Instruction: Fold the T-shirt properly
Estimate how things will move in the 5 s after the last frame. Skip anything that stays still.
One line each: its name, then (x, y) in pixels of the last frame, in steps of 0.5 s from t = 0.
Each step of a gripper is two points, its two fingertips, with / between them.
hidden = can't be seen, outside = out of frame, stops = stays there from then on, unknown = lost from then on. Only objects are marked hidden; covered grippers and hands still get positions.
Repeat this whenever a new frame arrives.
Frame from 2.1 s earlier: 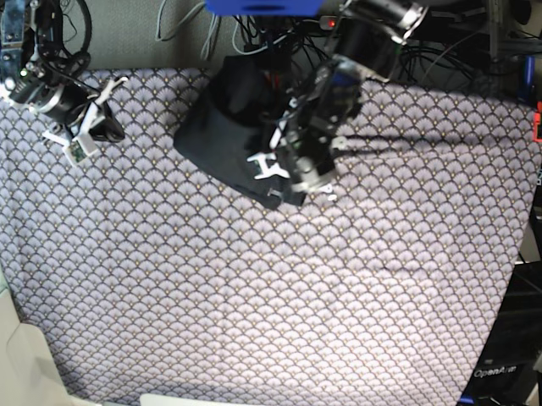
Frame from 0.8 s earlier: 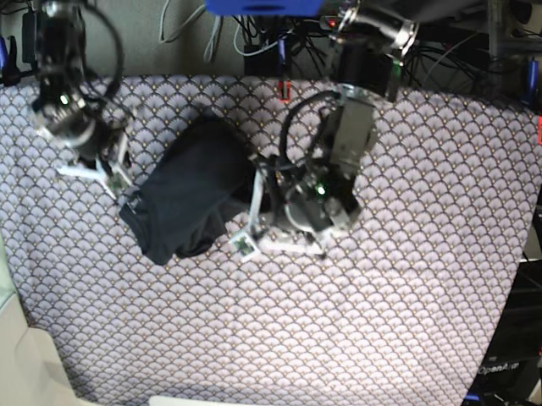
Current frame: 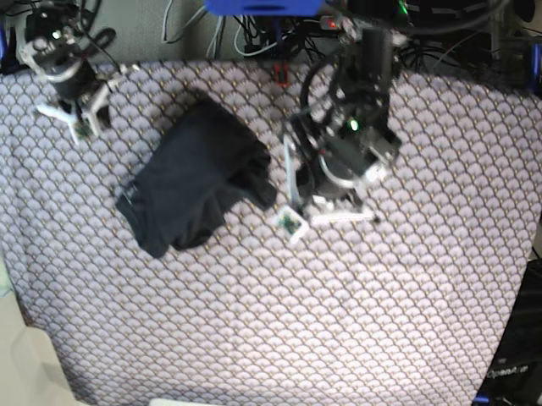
black T-shirt: (193, 176) (200, 182) (206, 187) (210, 189) (209, 188) stops
robot's left gripper: (304, 202)/(304, 202) (324, 210)/(324, 210) (337, 216)/(337, 216) (346, 214)/(346, 214) (380, 209)/(379, 208) (378, 201)/(378, 201) (390, 193)/(390, 193) (392, 183)/(392, 182) (412, 161)/(412, 161) (411, 145)/(411, 145) (420, 133)/(420, 133)
robot's right gripper: (115, 130)/(114, 131) (115, 140)/(114, 141) (132, 145)/(131, 146) (140, 158)/(139, 158) (112, 162)/(110, 163) (109, 156)/(107, 157) (101, 154)/(100, 154) (105, 156)/(104, 156) (105, 156)/(104, 156) (106, 155)/(104, 155) (106, 151)/(104, 151)

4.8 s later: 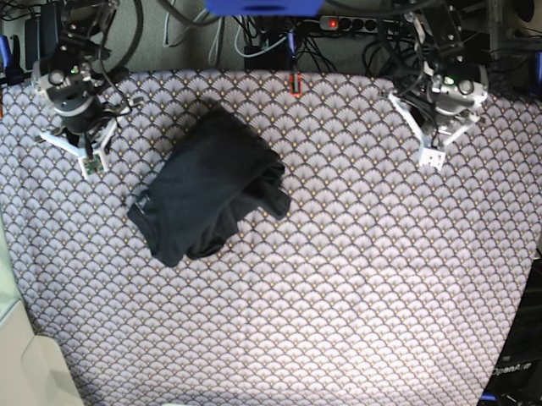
robot's left gripper: (415, 127)/(415, 127) (421, 129)/(421, 129) (417, 130)/(417, 130) (417, 135)/(417, 135) (445, 189)/(445, 189) (440, 220)/(440, 220) (401, 217)/(400, 217) (394, 208)/(394, 208) (399, 204)/(399, 204) (395, 194)/(395, 194) (334, 216)/(334, 216)
robot's right gripper: (106, 151)/(105, 152) (106, 152)/(105, 152) (107, 154)/(106, 154) (113, 156)/(112, 157) (122, 164)/(120, 164) (123, 152)/(121, 152) (128, 151)/(127, 151) (129, 148)/(127, 149) (128, 144)/(127, 144) (135, 147)/(133, 147) (140, 171)/(139, 172)

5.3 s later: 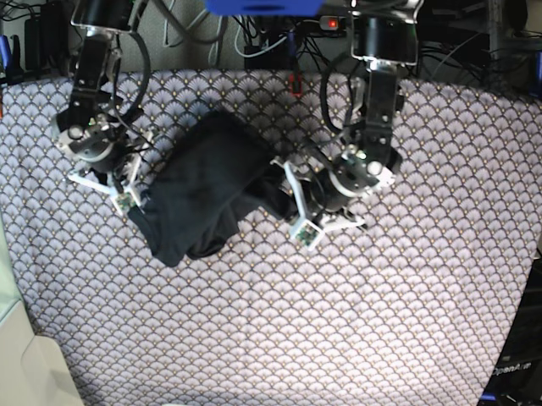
black T-shirt: (206, 185) (200, 182) (193, 179) stops
robot's left gripper: (286, 220)/(286, 220) (246, 197)/(246, 197) (230, 151)/(229, 151) (270, 193)/(269, 193) (344, 183)/(344, 183) (379, 126)/(379, 126) (381, 64)/(381, 64) (387, 32)/(387, 32) (358, 5)/(358, 5) outside (351, 4)/(351, 4)
robot's right gripper: (136, 177)/(134, 177) (142, 186)/(141, 187) (146, 210)/(145, 210) (141, 222)/(140, 223) (106, 192)/(105, 193) (68, 138)/(66, 139) (18, 87)/(17, 87) (23, 54)/(22, 55) (50, 34)/(49, 34) (91, 13)/(90, 13) outside

